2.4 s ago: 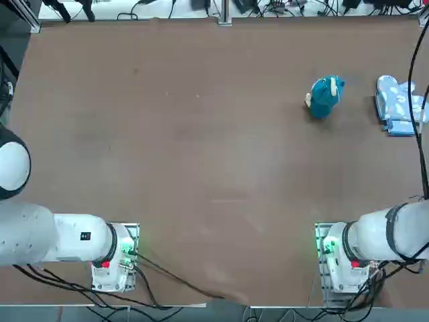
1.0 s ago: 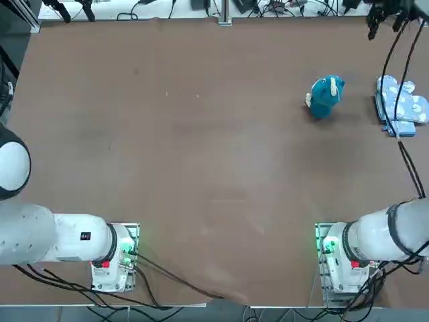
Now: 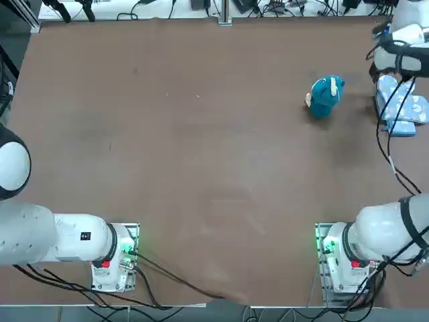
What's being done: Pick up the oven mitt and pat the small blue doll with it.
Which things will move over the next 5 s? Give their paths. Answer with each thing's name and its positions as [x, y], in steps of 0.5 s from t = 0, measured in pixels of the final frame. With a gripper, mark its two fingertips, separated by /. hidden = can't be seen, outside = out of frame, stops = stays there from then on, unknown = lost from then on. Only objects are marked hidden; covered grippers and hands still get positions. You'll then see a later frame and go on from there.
light blue patterned oven mitt: [402, 104] [402, 104] [402, 104] [402, 104] [402, 104] [402, 104] [403, 105] [404, 103] [406, 100] [408, 94] [405, 83]
right gripper: [375, 82]/[398, 74] [375, 93]/[398, 85] [375, 101]/[397, 94] [376, 104]/[397, 97] [378, 106]/[396, 100] [383, 106]/[393, 102] [386, 106]/[390, 104] [389, 102]/[392, 101] [394, 94]/[397, 93] [400, 83]/[404, 81] [404, 68]/[408, 67]

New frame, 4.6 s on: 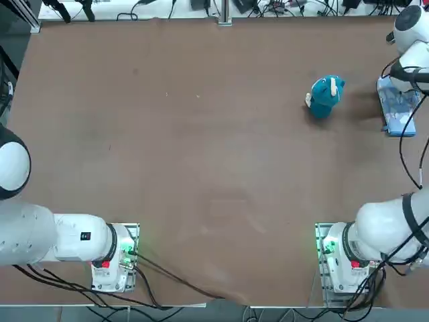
light blue patterned oven mitt: [408, 92] [404, 80] [394, 70] [377, 72] [363, 69] [361, 58] [362, 66] [358, 75] [351, 71] [360, 68] [359, 76]
right gripper: [402, 80]/[406, 78] [405, 64]/[408, 63] [400, 52]/[404, 52] [386, 52]/[389, 52] [366, 51]/[370, 51] [367, 39]/[370, 40] [368, 44]/[372, 45] [361, 52]/[364, 53] [354, 49]/[357, 50] [362, 48]/[365, 48] [363, 52]/[366, 53]

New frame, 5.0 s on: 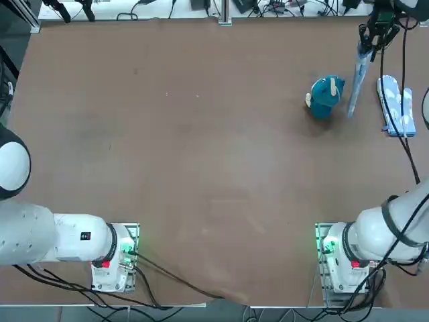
light blue patterned oven mitt: [359, 76] [357, 70] [355, 63] [375, 58] [395, 69] [423, 76] [428, 83] [423, 96] [416, 102] [410, 108] [406, 111]
right gripper: [363, 52]/[366, 53] [361, 47]/[364, 47] [359, 41]/[362, 42] [377, 38]/[380, 39] [400, 45]/[403, 46] [421, 53]/[424, 54] outside outside [403, 94]/[406, 93] [391, 100]/[398, 98] [383, 105]/[395, 99]

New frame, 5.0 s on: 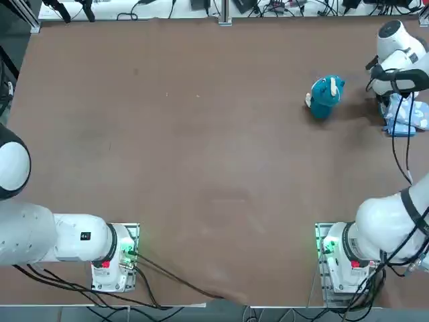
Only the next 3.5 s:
right gripper: [383, 105]/[395, 99] [368, 95]/[390, 87] [365, 75]/[387, 68] [361, 52]/[383, 46] [366, 34]/[389, 31] [373, 19]/[397, 17] outside outside

